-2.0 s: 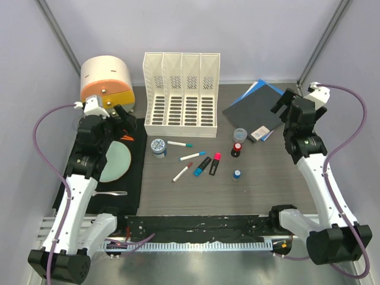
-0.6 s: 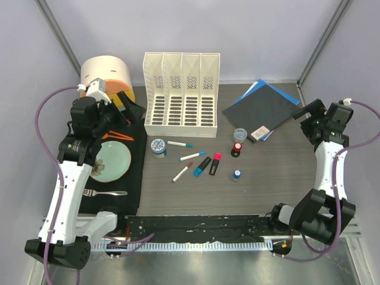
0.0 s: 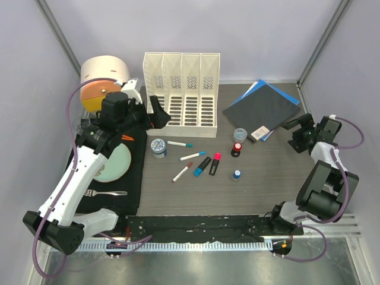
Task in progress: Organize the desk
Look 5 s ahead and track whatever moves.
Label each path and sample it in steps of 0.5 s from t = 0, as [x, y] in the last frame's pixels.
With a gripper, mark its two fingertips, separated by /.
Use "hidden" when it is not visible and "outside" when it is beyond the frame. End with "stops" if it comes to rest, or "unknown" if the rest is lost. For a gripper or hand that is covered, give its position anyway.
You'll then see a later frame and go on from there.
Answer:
black folder with white label: [261, 112] [261, 112] [261, 112] [261, 112] [261, 112] [260, 114] [260, 115] [263, 113] [266, 110] [270, 102] [274, 92]
robot's right gripper: [282, 125]/[289, 141] [281, 120]/[287, 135] [282, 110]/[289, 123] [282, 110]/[289, 123] [282, 109]/[288, 120] [284, 116]/[286, 122] [285, 118]/[287, 124] [290, 110]/[293, 115] [293, 103]/[295, 106] [296, 88]/[298, 92] [299, 79]/[301, 83]

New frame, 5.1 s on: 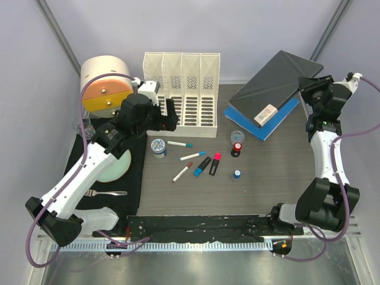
black folder with white label: [275, 89] [278, 96] [280, 104] [281, 109] [280, 110] [283, 110] [280, 114] [270, 116] [265, 116] stops
robot's left gripper: [155, 115]/[178, 118] [181, 116]/[204, 124] [238, 118]/[261, 134] [252, 130]/[272, 150] [255, 135]/[273, 155] [259, 136]/[262, 140] [254, 136]/[257, 140] [239, 136]/[243, 140] [235, 139]/[239, 143] [236, 139]/[239, 143] [248, 120]/[262, 135]
robot's right gripper: [302, 79]/[304, 83] [305, 92]/[308, 97] [307, 99]/[309, 103] [306, 103]/[308, 107] [305, 102]/[307, 106] [307, 99]/[309, 104] [302, 100]/[304, 103] [294, 90]/[300, 101] [291, 88]/[298, 99] [293, 96]/[295, 99] [298, 93]/[300, 96]

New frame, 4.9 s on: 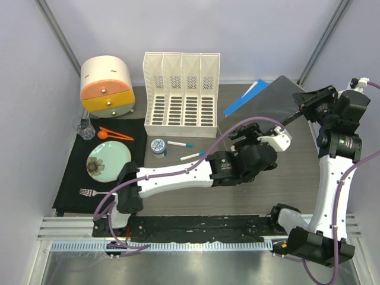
black folder with white label: [264, 116] [260, 113] [255, 110] [237, 110] [213, 111] [202, 110] [196, 107] [204, 109] [214, 111] [217, 116] [215, 125]
robot's left gripper: [241, 125]/[253, 139] [252, 121]/[268, 136] [247, 124]/[259, 134] [243, 130]/[247, 134] [221, 123]/[225, 126] [196, 107]/[202, 109] [181, 110]/[186, 112] [195, 116]/[199, 118] [200, 116]/[203, 117] [194, 112]/[197, 113] [193, 125]/[200, 130]
robot's right gripper: [295, 95]/[297, 98] [298, 96]/[300, 99] [282, 94]/[284, 97] [270, 96]/[273, 98] [264, 87]/[274, 95] [264, 83]/[277, 90] [241, 99]/[251, 103] [237, 102]/[244, 102] [236, 104]/[240, 104] [241, 105]/[241, 105] [239, 112]/[239, 112]

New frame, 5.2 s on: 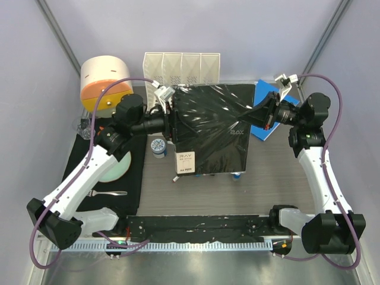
black folder with white label: [214, 128] [213, 133] [213, 138] [203, 133] [192, 129] [170, 126] [146, 117] [141, 109] [144, 103] [149, 97] [152, 96]
robot's left gripper: [191, 127]/[198, 133] [187, 120]/[192, 126] [192, 118]/[194, 120] [186, 115]/[188, 117] [175, 113]/[178, 115] [155, 111]/[159, 112] [128, 108]/[134, 108] [130, 98]/[136, 99] [137, 90]/[143, 91] [143, 81]/[149, 81] [147, 75]/[153, 75]
robot's right gripper: [238, 117]/[238, 117] [237, 123]/[237, 123] [236, 124]/[236, 124] [234, 117]/[237, 112] [237, 104]/[246, 102] [245, 98]/[259, 99] [249, 97]/[264, 99] [250, 97]/[265, 99] [250, 98]/[266, 100] stops

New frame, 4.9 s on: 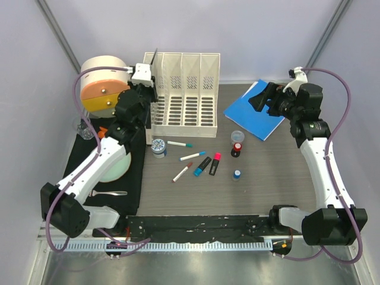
black folder with white label: [153, 97] [151, 95] [150, 97] [151, 98] [152, 97] [150, 95] [148, 84] [152, 74] [154, 75] [155, 81] [152, 87]
robot's left gripper: [147, 77]/[153, 77] [147, 74]/[152, 74] [144, 82]/[150, 83] [144, 87]/[150, 88] [146, 96]/[151, 97] [143, 94]/[149, 95] [141, 82]/[146, 83] [146, 74]/[151, 75] stops
robot's right gripper: [250, 100]/[266, 102] [250, 101]/[266, 103] [250, 101]/[266, 103] [250, 101]/[266, 103] [250, 101]/[267, 104] [251, 102]/[267, 105] [251, 103]/[268, 105] [251, 104]/[268, 107] [250, 106]/[267, 108] stops

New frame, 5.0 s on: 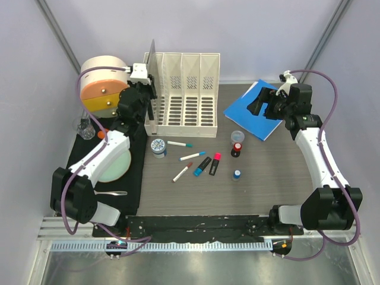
black folder with white label: [153, 87] [149, 94] [151, 94] [149, 88] [144, 80] [139, 72] [145, 71] [148, 71] [150, 78] [152, 85] [155, 85]
robot's left gripper: [147, 76]/[152, 76] [143, 82]/[148, 82] [141, 93]/[149, 95] [144, 96]/[150, 97] [140, 93]/[145, 94] [131, 84]/[137, 84] [143, 87]/[149, 87] [140, 77]/[145, 77] [143, 93]/[148, 93] [137, 86]/[149, 85] [127, 86]/[145, 86]
robot's right gripper: [248, 107]/[265, 110] [247, 107]/[264, 110] [248, 107]/[264, 110] [248, 107]/[264, 109] [248, 107]/[264, 109] [244, 103]/[259, 106] [244, 103]/[258, 106] [242, 105]/[257, 108] [242, 106]/[256, 109] [242, 105]/[256, 109] [243, 104]/[258, 107]

